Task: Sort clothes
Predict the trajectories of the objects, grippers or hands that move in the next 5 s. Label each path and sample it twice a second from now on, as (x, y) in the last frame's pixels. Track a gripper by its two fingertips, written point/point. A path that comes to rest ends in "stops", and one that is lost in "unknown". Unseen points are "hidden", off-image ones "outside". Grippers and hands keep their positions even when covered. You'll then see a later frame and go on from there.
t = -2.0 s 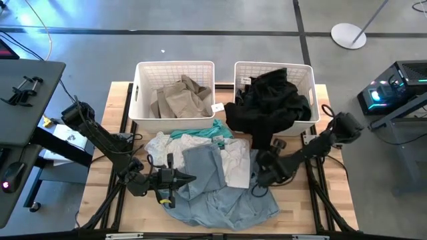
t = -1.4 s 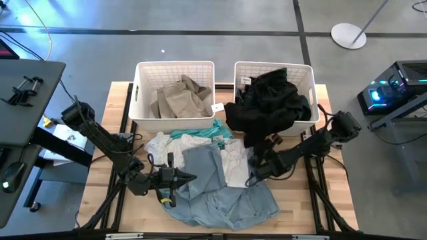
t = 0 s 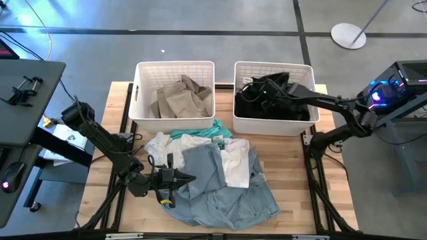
small white garment: (236, 163) (236, 163) (236, 163) (236, 163) (236, 163) (236, 163) (236, 163) (236, 163) (234, 169) (231, 177) (231, 174)
robot's left gripper: (196, 178)/(196, 178) (196, 178)/(196, 178) (196, 178)/(196, 178) (196, 178)/(196, 178) (196, 178)/(196, 178) (197, 185)/(197, 185) (203, 181)/(202, 184) (211, 181)/(210, 191) (212, 170)/(212, 179) (229, 174)/(229, 186) (231, 165)/(232, 178)
robot's right gripper: (276, 101)/(282, 98) (278, 93)/(284, 90) (255, 95)/(259, 92) (256, 105)/(256, 105) (258, 91)/(258, 91) (258, 106)/(258, 106) (242, 169)/(242, 168) (230, 165)/(232, 158) (232, 154)/(233, 154) (232, 170)/(232, 169) (231, 178)/(231, 177)

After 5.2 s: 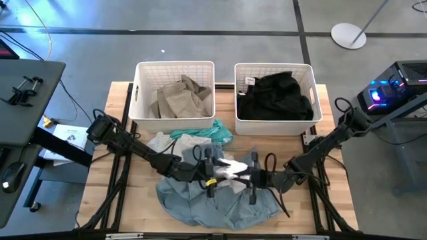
small white garment: (231, 173) (223, 178) (182, 104) (171, 102) (170, 106) stops
robot's left gripper: (231, 166)/(232, 176) (220, 174)/(220, 174) (179, 99)/(179, 100) (174, 95)/(174, 95) (174, 100)/(177, 103) (164, 88)/(171, 95) (172, 112)/(175, 119) (171, 158)/(171, 163) (176, 156)/(178, 166) (172, 154)/(174, 161) (178, 144)/(178, 145)
robot's right gripper: (230, 177)/(230, 176) (232, 169)/(234, 160) (236, 178)/(239, 169) (235, 178)/(238, 169) (235, 179)/(237, 170) (235, 179)/(237, 171) (234, 178)/(237, 170) (233, 175)/(236, 167) (233, 176)/(236, 167) (232, 179)/(235, 171) (232, 179)/(235, 171)

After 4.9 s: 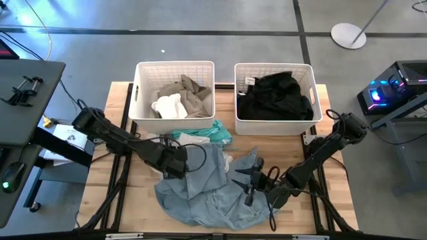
large white garment: (182, 153) (192, 135) (168, 104) (162, 79) (175, 82) (182, 95) stops
robot's left gripper: (174, 151)/(174, 152) (182, 122)/(182, 122) (147, 54)/(147, 54) (134, 13)/(134, 13) (174, 50)/(174, 50) (166, 96)/(166, 96) (171, 104)/(172, 106) (171, 85)/(176, 91) (161, 104)/(166, 110) (166, 108)/(170, 114) (171, 110)/(175, 117)
robot's right gripper: (232, 179)/(235, 171) (232, 179)/(235, 171) (232, 179)/(235, 171) (231, 178)/(234, 170) (231, 179)/(234, 171) (231, 181)/(234, 172) (231, 181)/(234, 172) (220, 161)/(224, 154) (210, 140)/(215, 134) (209, 139)/(214, 133) (207, 143)/(208, 142)

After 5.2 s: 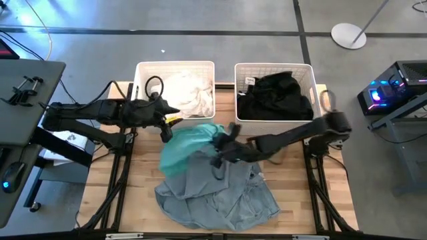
teal shorts with white lining: (191, 146) (219, 143) (243, 158) (250, 172) (240, 181) (238, 183) (233, 177) (239, 158) (260, 94) (224, 86) (190, 89)
robot's left gripper: (180, 111)/(182, 119) (208, 136)/(207, 145) (230, 158)/(229, 166) (217, 155)/(216, 163) (211, 156)/(211, 164) (216, 163)/(215, 171) (212, 169)/(212, 177) (196, 157)/(197, 165) (196, 157)/(197, 165) (179, 131)/(183, 139) (164, 120)/(168, 128)
robot's right gripper: (208, 139)/(209, 139) (242, 141)/(242, 140) (272, 162)/(272, 162) (271, 179)/(271, 179) (257, 182)/(257, 180) (230, 182)/(234, 167) (224, 178)/(226, 169) (227, 152)/(228, 150) (287, 73)/(289, 72) (246, 69)/(247, 68) (182, 67)/(183, 66)

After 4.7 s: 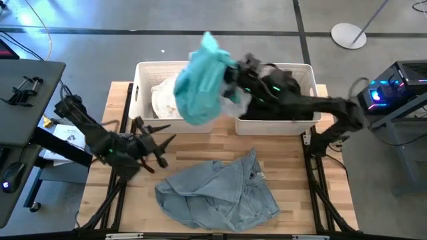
teal shorts with white lining: (209, 83) (182, 93) (184, 98) (185, 97) (192, 97) (193, 97) (191, 101) (189, 104) (188, 106) (186, 107) (181, 106)
robot's left gripper: (171, 125)/(176, 133) (165, 123)/(169, 131) (166, 126)/(170, 134) (167, 121)/(172, 128) (195, 113)/(197, 118) (197, 88)/(199, 90) (180, 88)/(181, 89) (189, 100)/(189, 100) (184, 106)/(184, 106) (184, 108)/(184, 108) (173, 105)/(173, 105)
robot's right gripper: (218, 61)/(218, 60) (174, 83)/(175, 82) (179, 99)/(182, 96) (191, 86)/(194, 81) (198, 92)/(201, 85) (198, 108)/(200, 101) (201, 110)/(203, 103) (183, 86)/(185, 76) (178, 86)/(181, 74) (180, 82)/(180, 82) (183, 93)/(183, 91)

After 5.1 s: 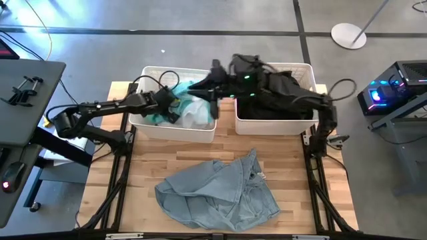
teal shorts with white lining: (180, 106) (175, 104) (170, 103) stops
blue denim garment: (219, 194) (219, 194) (219, 194) (219, 194) (219, 194) (219, 194) (219, 194) (221, 190) (222, 186) (222, 180) (220, 175)
white plastic basket: (175, 104) (170, 103) (164, 102) stops
robot's left gripper: (168, 107)/(168, 107) (162, 102)/(162, 102) (174, 95)/(174, 95) (179, 104)/(179, 104) (175, 92)/(175, 92) (169, 115)/(169, 115) (178, 143)/(178, 143) (180, 156)/(180, 156) (180, 156)/(180, 156) (182, 151)/(182, 151) (201, 168)/(201, 174)
robot's right gripper: (188, 92)/(188, 89) (231, 110)/(232, 105) (244, 130)/(245, 125) (242, 146)/(243, 141) (236, 169)/(235, 165) (230, 185)/(231, 181) (216, 211)/(211, 195) (210, 204)/(209, 187) (215, 190)/(215, 183) (219, 176)/(220, 174) (215, 161)/(215, 160)

